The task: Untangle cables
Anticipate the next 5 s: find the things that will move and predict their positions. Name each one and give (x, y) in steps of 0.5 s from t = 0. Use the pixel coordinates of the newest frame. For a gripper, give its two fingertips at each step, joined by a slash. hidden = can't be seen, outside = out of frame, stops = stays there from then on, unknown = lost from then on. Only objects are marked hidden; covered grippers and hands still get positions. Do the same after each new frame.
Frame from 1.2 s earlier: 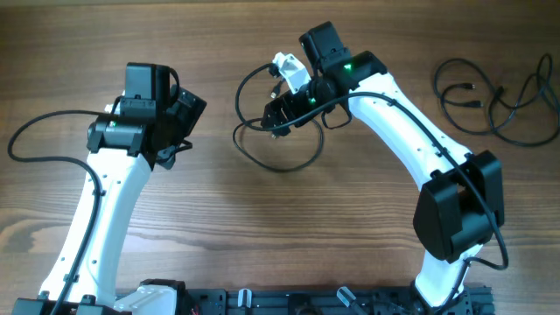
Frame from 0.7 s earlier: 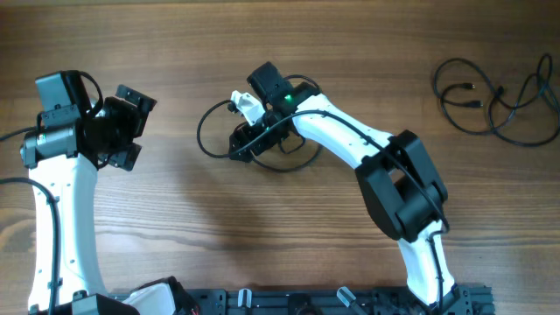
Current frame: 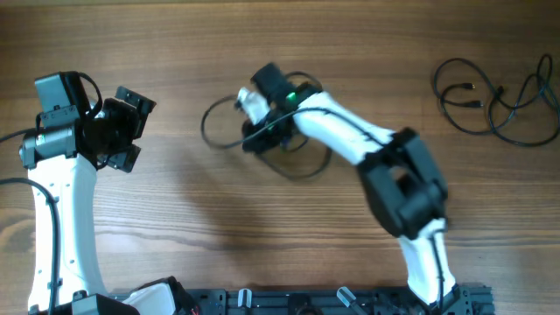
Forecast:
black cable with silver plugs: (291, 147) (418, 128) (512, 125) (519, 136) (524, 144) (520, 141) stops
robot's right gripper: (247, 143)/(247, 143) outside (549, 77)/(549, 78) outside outside (413, 43)/(459, 31) (409, 75)/(459, 59) (394, 145)/(446, 116) (376, 174)/(424, 151) stops

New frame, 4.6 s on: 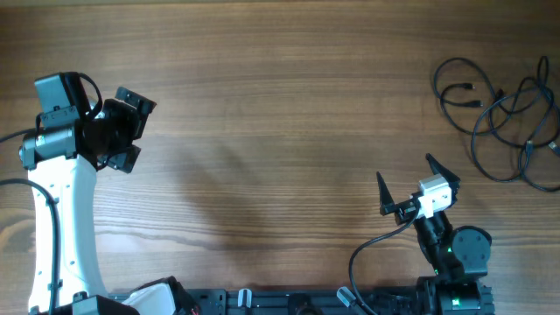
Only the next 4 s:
robot's left gripper: (140, 147)/(154, 105) (130, 117)/(157, 85) (144, 145)/(189, 145) (153, 167)/(198, 167) stops

